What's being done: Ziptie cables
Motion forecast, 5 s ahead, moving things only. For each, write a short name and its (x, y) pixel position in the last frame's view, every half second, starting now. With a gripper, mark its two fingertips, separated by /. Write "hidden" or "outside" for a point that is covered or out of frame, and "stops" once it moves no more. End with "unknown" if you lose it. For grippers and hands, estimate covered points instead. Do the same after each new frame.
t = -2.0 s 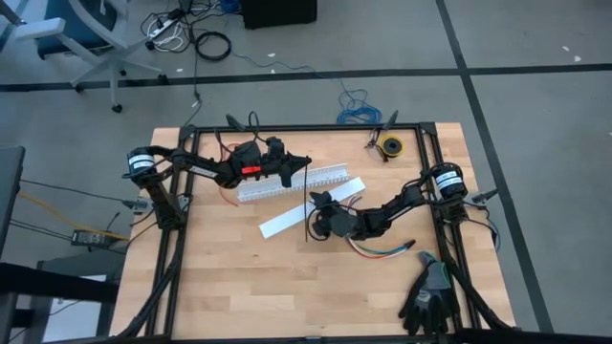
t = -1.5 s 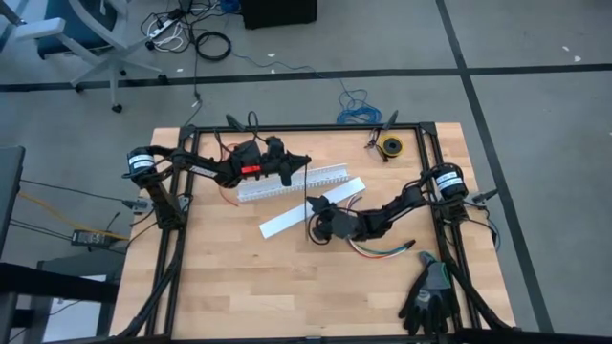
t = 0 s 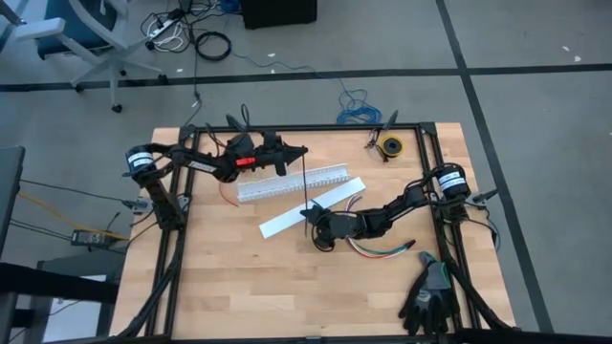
black zip tie: (305, 193) (305, 189) (307, 197) (309, 202) (311, 204) (307, 208) (307, 211) stops
robot's left gripper: (307, 149)/(307, 149) (306, 149)/(306, 149) (315, 182)/(315, 182) (317, 190)/(317, 191) (318, 195)/(318, 195) (310, 197)/(310, 197) (313, 201)/(313, 201) (314, 203)/(314, 203) stops
robot's right gripper: (302, 219)/(302, 219) (301, 220)/(301, 220) (301, 209)/(301, 209) (304, 219)/(304, 219) (305, 219)/(305, 219) (305, 216)/(305, 216) (304, 225)/(304, 225) (301, 232)/(301, 232) (301, 228)/(301, 228) (300, 224)/(300, 224) (301, 221)/(301, 221)

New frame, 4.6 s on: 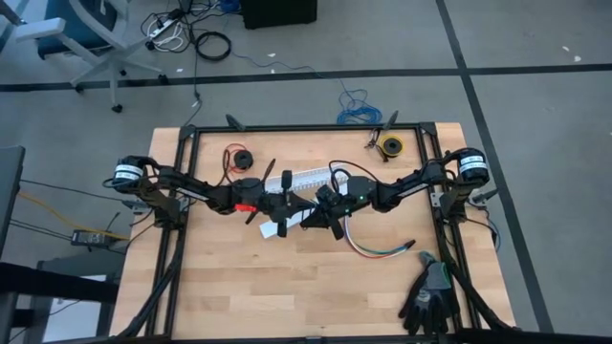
robot's right gripper: (301, 224)/(301, 224) (300, 220)/(300, 220) (300, 216)/(300, 216) (301, 210)/(300, 208) (303, 208)/(302, 205) (306, 206)/(304, 204) (314, 211)/(312, 208) (313, 198)/(311, 195) (306, 202)/(304, 199) (304, 198)/(304, 198) (306, 179)/(306, 179)

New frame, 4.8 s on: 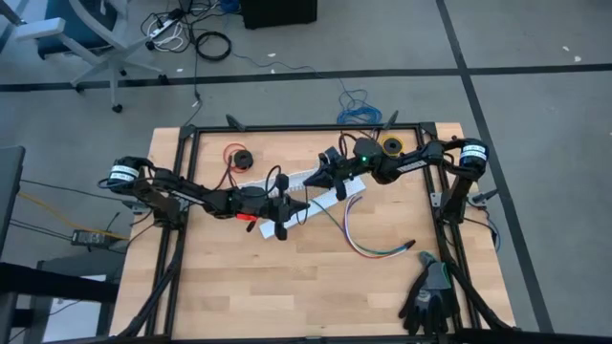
black zip tie: (303, 208) (302, 208) (298, 207) (289, 196) (290, 195) (290, 203) (290, 211) (290, 213) stops
robot's left gripper: (309, 206)/(309, 206) (308, 207)/(308, 207) (304, 204)/(304, 204) (294, 193)/(294, 194) (294, 192)/(294, 192) (295, 202)/(295, 202) (294, 209)/(294, 209) (294, 209)/(294, 209) (295, 214)/(295, 214) stops
robot's right gripper: (304, 182)/(304, 182) (310, 182)/(309, 181) (321, 181)/(318, 178) (353, 175)/(353, 174) (367, 189)/(367, 189) (374, 200)/(374, 200) (381, 213)/(381, 213) (392, 224)/(392, 224) (408, 238)/(408, 238) (413, 247)/(413, 247) (401, 254)/(408, 253)

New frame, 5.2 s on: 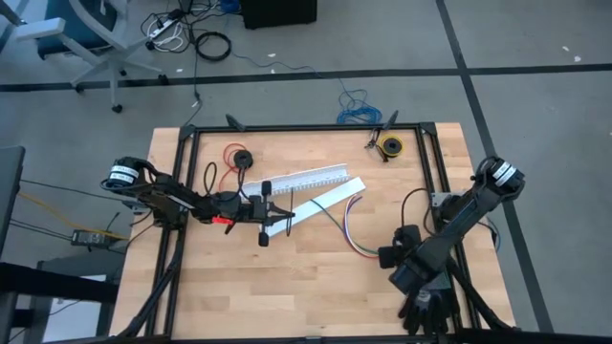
black zip tie: (290, 218) (288, 221) (287, 223) (287, 223) (287, 223) (288, 223) (294, 219) (304, 213) (306, 211) stops
multicolored wire bundle: (361, 237) (361, 237) (361, 237) (361, 237) (361, 240) (357, 250) (339, 239) (330, 236) stops
robot's left gripper: (295, 215)/(295, 215) (294, 220)/(294, 220) (293, 221)/(293, 222) (293, 221)/(293, 221) (293, 221)/(293, 222) (294, 221)/(293, 222) (299, 216)/(299, 217) (310, 205)/(310, 205) stops
robot's right gripper: (400, 252)/(410, 251) (394, 251)/(407, 252) (398, 249)/(409, 251) (394, 250)/(405, 253) (397, 253)/(400, 253) (378, 240)/(378, 240) (342, 223)/(342, 223) (323, 222)/(323, 222) (315, 220)/(315, 220) (309, 224)/(309, 223) (307, 229)/(306, 222)

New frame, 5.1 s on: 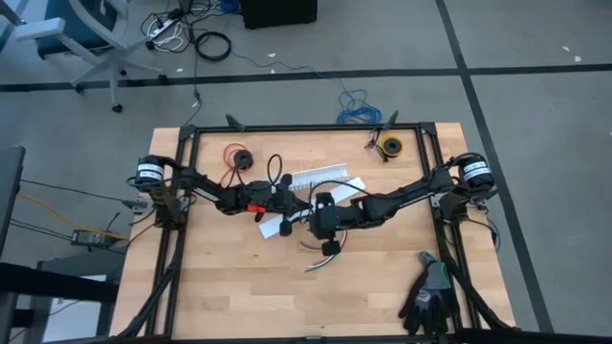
robot's left gripper: (313, 206)/(313, 206) (310, 205)/(310, 206) (310, 206)/(310, 206) (313, 203)/(313, 203) (312, 205)/(312, 205) (312, 203)/(312, 204) (311, 202)/(311, 202) (312, 200)/(312, 200) (311, 198)/(312, 199) (311, 193)/(312, 204) (299, 196)/(300, 207)
robot's right gripper: (308, 230)/(307, 223) (328, 216)/(330, 212) (357, 198)/(358, 196) (338, 189)/(339, 187) (314, 195)/(314, 191) (306, 198)/(305, 193) stops

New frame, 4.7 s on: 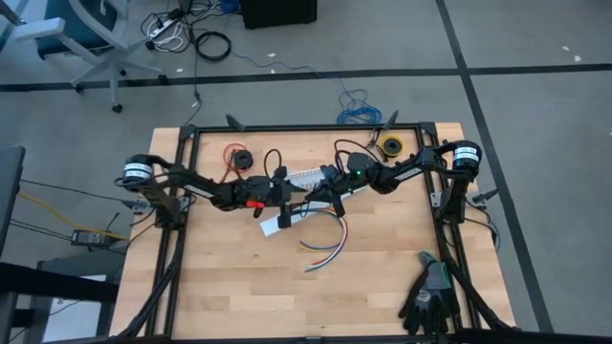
black zip tie: (305, 201) (307, 200) (307, 200) (307, 200) (307, 200) (308, 200) (311, 203) (316, 212) (333, 227) stops
multicolored wire bundle: (327, 233) (327, 232) (327, 232) (327, 232) (327, 232) (327, 232) (321, 232) (312, 237) (312, 246) (310, 245) (316, 245)
robot's left gripper: (307, 191)/(308, 202) (296, 203)/(297, 214) (294, 203)/(295, 212) (293, 205)/(294, 211) (298, 206)/(299, 213) (299, 208)/(299, 211) (292, 204)/(292, 207) (272, 215)/(272, 218) (269, 226)/(270, 229) (263, 225)/(265, 229) (278, 218)/(280, 226)
robot's right gripper: (305, 197)/(305, 197) (305, 196)/(305, 196) (305, 196)/(305, 196) (305, 195)/(305, 195) (305, 196)/(305, 196) (305, 197)/(305, 197) (308, 202)/(308, 202) (317, 216)/(317, 216) (335, 226)/(335, 226) (333, 224)/(333, 224) (331, 221)/(331, 221)

